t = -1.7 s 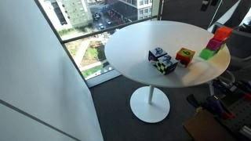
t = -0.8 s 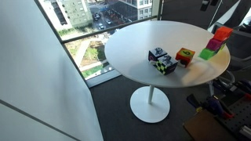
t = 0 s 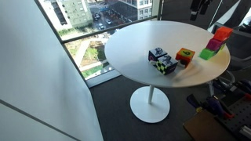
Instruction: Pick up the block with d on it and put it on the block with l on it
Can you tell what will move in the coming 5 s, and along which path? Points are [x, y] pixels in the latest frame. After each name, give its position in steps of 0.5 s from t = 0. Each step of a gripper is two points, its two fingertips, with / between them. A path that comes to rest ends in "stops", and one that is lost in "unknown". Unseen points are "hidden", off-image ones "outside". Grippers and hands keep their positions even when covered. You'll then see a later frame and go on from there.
gripper: [203, 14]/[193, 20] [197, 22]/[185, 28] [194, 25]/[180, 30] [194, 25]/[180, 31] [189, 29]/[176, 35] [181, 34]/[169, 39] [177, 39]/[166, 44] [175, 43]/[163, 48] [172, 46]/[161, 51] [170, 47]/[158, 52] [167, 48]/[156, 53]

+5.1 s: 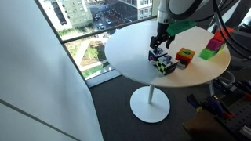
black soft block with pink letter D: [158, 56] [158, 56] [158, 56] [158, 56] [158, 56] [158, 56] [158, 56] [158, 56] [158, 55] [160, 52] [161, 47]
gripper: [167, 48]/[155, 53] [165, 48]/[154, 54] [165, 49]/[154, 54] [165, 49]/[154, 54] [165, 49]/[154, 54] [165, 49]/[153, 54] [165, 49]/[153, 54] [165, 51]/[154, 55] [161, 52]/[157, 54] [162, 50]/[161, 50] [163, 42]/[161, 42]

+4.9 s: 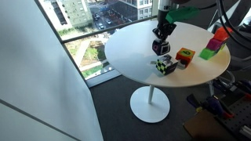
black soft block with pink letter D: [161, 47] [161, 42] [160, 38] [164, 40] [167, 42] [168, 44] [169, 45] [167, 47] [165, 49] [165, 52] [166, 54]
gripper: [163, 43]/[161, 43] [163, 34]/[162, 35] [163, 32]/[161, 33] [166, 33]/[164, 34] [171, 37]/[169, 37] [172, 38]/[170, 39] [172, 40]/[170, 40] [170, 42]/[168, 43] [168, 45]/[166, 46] [168, 47]/[167, 47] [170, 49]/[168, 50]

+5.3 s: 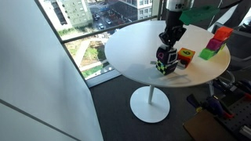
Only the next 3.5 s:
gripper: [170, 50]/[168, 51] [170, 50]/[169, 51] [174, 48]/[165, 51] [177, 45]/[163, 51] [177, 43]/[163, 48] [179, 37]/[164, 42] [187, 28]/[171, 33] [200, 20]/[183, 26]

